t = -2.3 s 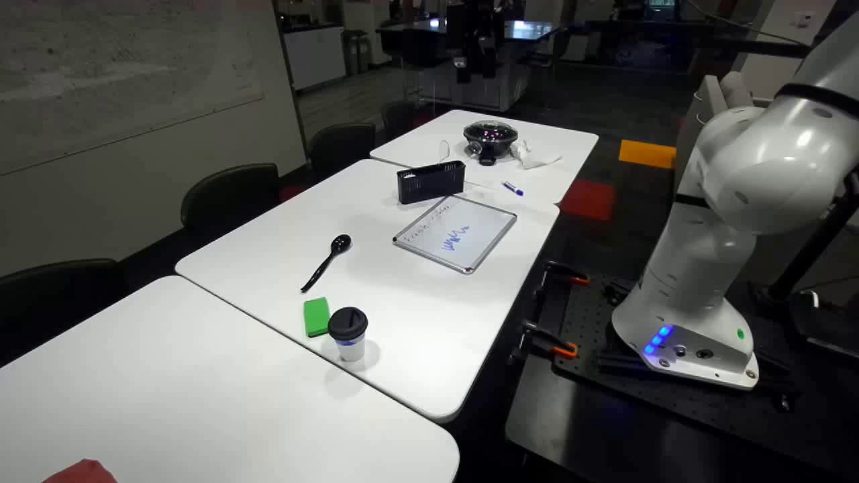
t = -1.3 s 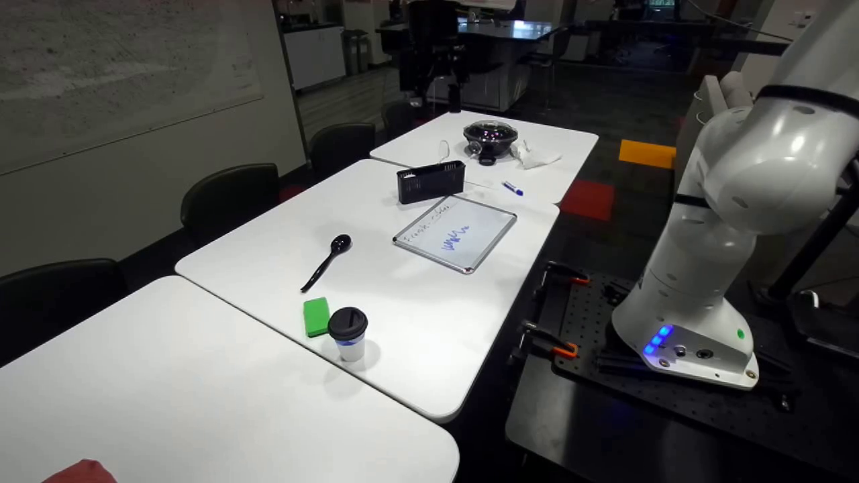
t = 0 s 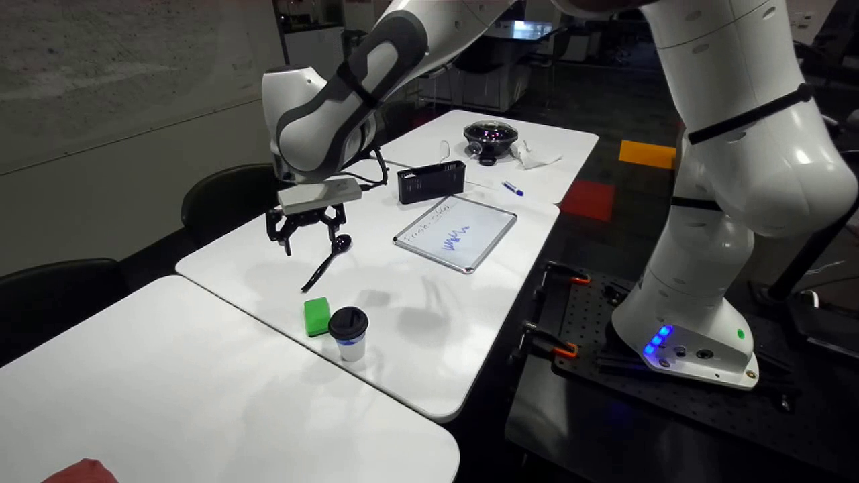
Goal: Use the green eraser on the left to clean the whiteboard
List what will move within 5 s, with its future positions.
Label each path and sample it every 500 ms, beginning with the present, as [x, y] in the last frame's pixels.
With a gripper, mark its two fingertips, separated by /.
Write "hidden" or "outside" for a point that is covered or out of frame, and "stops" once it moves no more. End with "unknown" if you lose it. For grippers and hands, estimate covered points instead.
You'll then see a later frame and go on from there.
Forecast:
green eraser: [317, 317] [317, 317] [317, 317] [317, 317] [317, 317] [317, 317] [317, 317] [317, 317] [317, 317] [317, 312] [318, 296]
gripper: [330, 241]/[289, 252] [329, 274]/[291, 286] [333, 284]/[296, 296] [334, 291]/[297, 302] [330, 301]/[293, 309] [330, 303]/[293, 310] [330, 303]/[293, 310] [331, 302]/[294, 309] [332, 302]/[295, 309] [335, 305]/[299, 312] [331, 309]/[309, 313]

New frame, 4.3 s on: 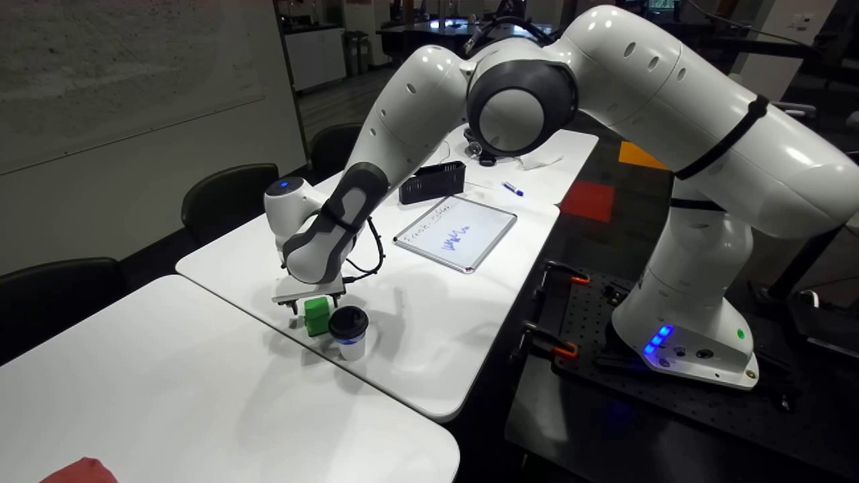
green eraser: [317, 317] [318, 301] [319, 286] [327, 269] [364, 246] [402, 239] [421, 237] [426, 234] [438, 232] [447, 232] [446, 239]
gripper: [334, 304]/[297, 311] [333, 308]/[306, 313] [329, 305]/[307, 309] [335, 260]/[313, 263] [369, 239]/[349, 244] [408, 231]/[393, 239] [422, 231]/[408, 239] [430, 226]/[416, 234] [444, 221]/[433, 229] [447, 225]/[438, 234] [447, 233]/[438, 242]

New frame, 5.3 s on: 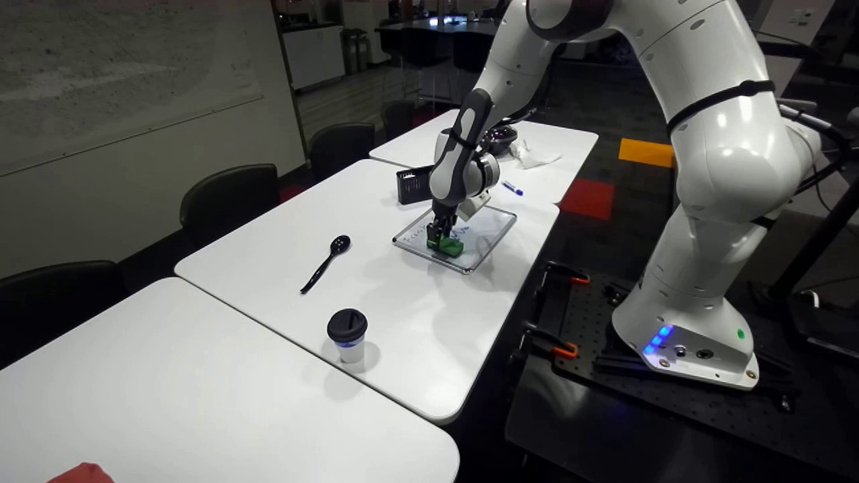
green eraser: [446, 244] [447, 244] [455, 238] [463, 230] [468, 225] [457, 236] [448, 245] [451, 244] [463, 233] [470, 221] [472, 219]
gripper: [445, 238]/[436, 247] [446, 240]/[437, 248] [455, 233]/[445, 241] [468, 222]/[458, 230] [471, 219]/[461, 227] [453, 230]/[445, 238] [446, 242]/[440, 251] [450, 240]/[443, 250] [463, 228]/[455, 236] [471, 217]/[462, 224] [474, 214]/[464, 220]

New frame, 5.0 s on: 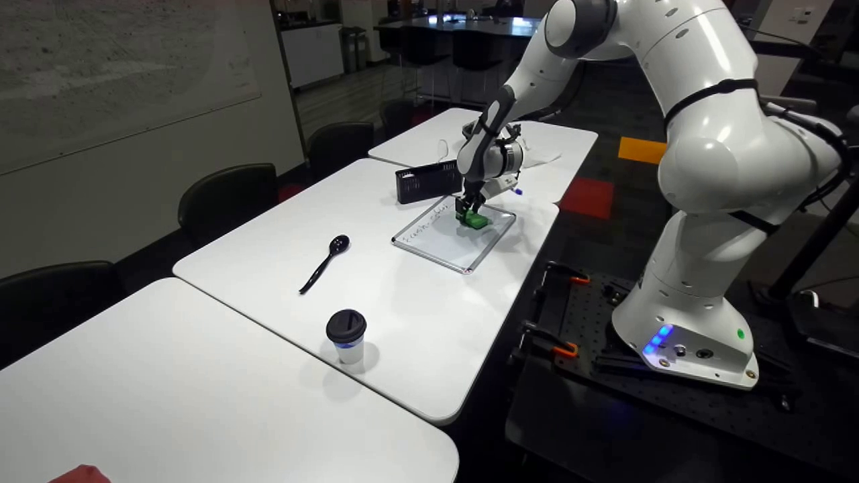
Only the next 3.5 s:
green eraser: [472, 219] [455, 203] [422, 203] [390, 233] [380, 259] [375, 283] [373, 291] [373, 291]
gripper: [474, 214]/[464, 220] [458, 200]/[448, 204] [423, 198]/[414, 204] [387, 226]/[381, 237] [371, 262]/[367, 276] [371, 280]/[367, 295] [369, 267]/[363, 292] [373, 228]/[365, 251]

